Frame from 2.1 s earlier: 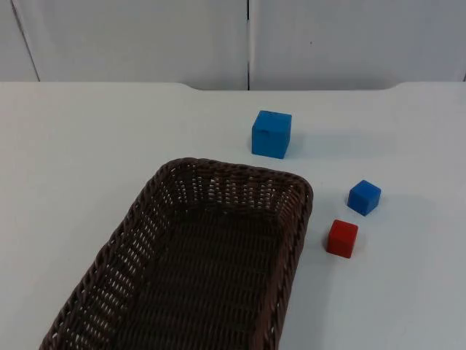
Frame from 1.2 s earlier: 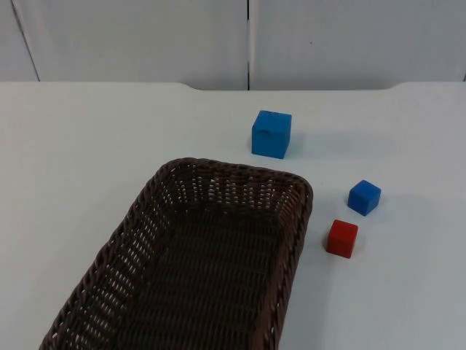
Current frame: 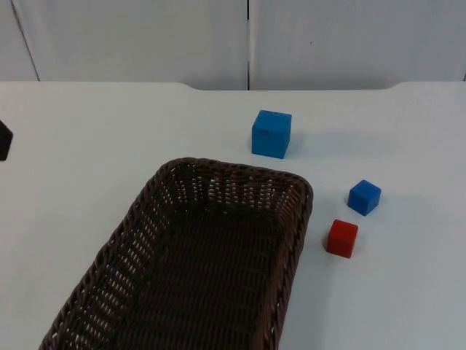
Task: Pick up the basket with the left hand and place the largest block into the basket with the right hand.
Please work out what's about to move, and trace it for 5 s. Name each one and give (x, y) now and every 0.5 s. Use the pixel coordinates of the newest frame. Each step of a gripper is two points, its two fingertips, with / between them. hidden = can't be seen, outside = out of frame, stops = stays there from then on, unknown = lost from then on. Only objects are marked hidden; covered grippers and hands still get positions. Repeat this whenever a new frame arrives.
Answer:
dark brown wicker basket: (186, 268) (186, 268) (186, 268) (186, 268) (186, 268) (186, 268) (184, 267) (182, 247) (186, 212) (176, 210) (147, 209)
left gripper: (9, 147)/(0, 146) (52, 168)/(0, 167) (89, 191)/(1, 191) (119, 205)/(37, 203) (138, 238)/(63, 227) (148, 253)/(86, 245) (146, 263)/(107, 258) (135, 239)/(118, 235) (134, 191)/(117, 188) (126, 185)/(107, 181) (96, 189)/(77, 186)

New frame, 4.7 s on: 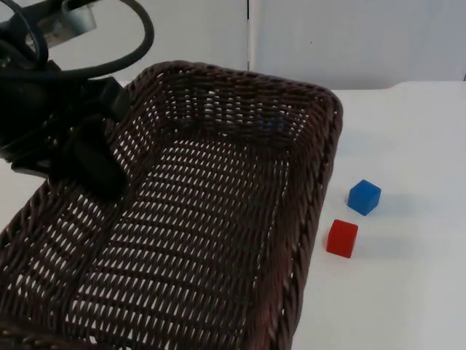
dark brown wicker basket: (166, 217) (134, 204) (117, 193) (122, 190) stops
left gripper: (120, 192)/(101, 187) (81, 187)/(61, 185) (59, 181)/(40, 181) (64, 178)/(44, 179) stops
right gripper: outside outside outside outside outside outside outside outside (347, 92)/(356, 66) (300, 124)/(309, 95) (273, 145)/(284, 116)

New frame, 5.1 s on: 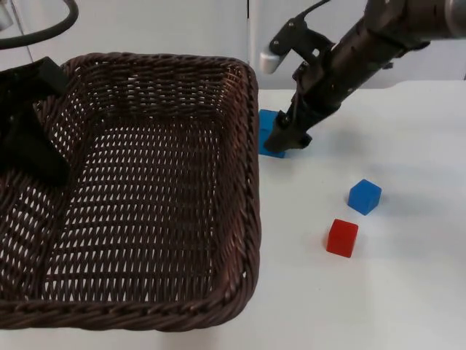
large blue block: (272, 134) (272, 134) (272, 133) (272, 76) (301, 29) hidden hidden hidden (379, 6) (258, 36) (184, 95)
right gripper: (268, 149)/(280, 119) (264, 158)/(277, 123) (265, 150)/(275, 124) (267, 91)/(277, 67) (295, 43)/(303, 21) outside outside outside (367, 21)/(370, 4) (246, 59)/(257, 27) (173, 119)/(185, 80)

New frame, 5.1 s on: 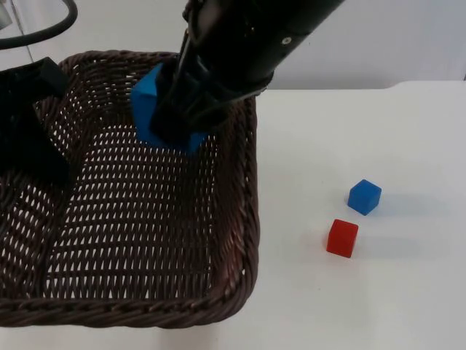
dark brown wicker basket: (122, 188) (122, 188) (122, 191) (121, 189) (123, 178) (139, 156) (175, 206) (183, 225) (185, 229) stops
large blue block: (171, 108) (170, 139) (194, 158) (192, 156) (190, 146) (193, 125) (226, 182) (226, 199) (226, 203) stops
left gripper: (65, 176)/(45, 178) (65, 176)/(45, 178) (64, 178)/(44, 179) (64, 176)/(44, 178) (66, 169)/(47, 171) (81, 156)/(65, 158) (126, 199)/(111, 200) (133, 225)/(118, 227) (145, 225)/(110, 236) (160, 218)/(99, 240) (164, 185)/(86, 210)
right gripper: (160, 132)/(173, 93) (158, 159)/(172, 122) (138, 139)/(144, 84) (243, 88)/(254, 49) (330, 43)/(345, 17) (344, 22)/(357, 1) (346, 31)/(351, 7) (348, 37)/(353, 12) (348, 36)/(353, 11) (347, 34)/(352, 9) (347, 32)/(352, 7)

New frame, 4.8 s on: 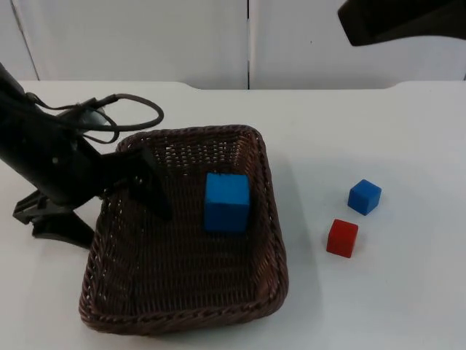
left gripper: (168, 214)/(92, 242) (158, 141)/(76, 162) (137, 96)/(51, 118) (97, 69)/(0, 90) outside outside outside outside outside outside outside

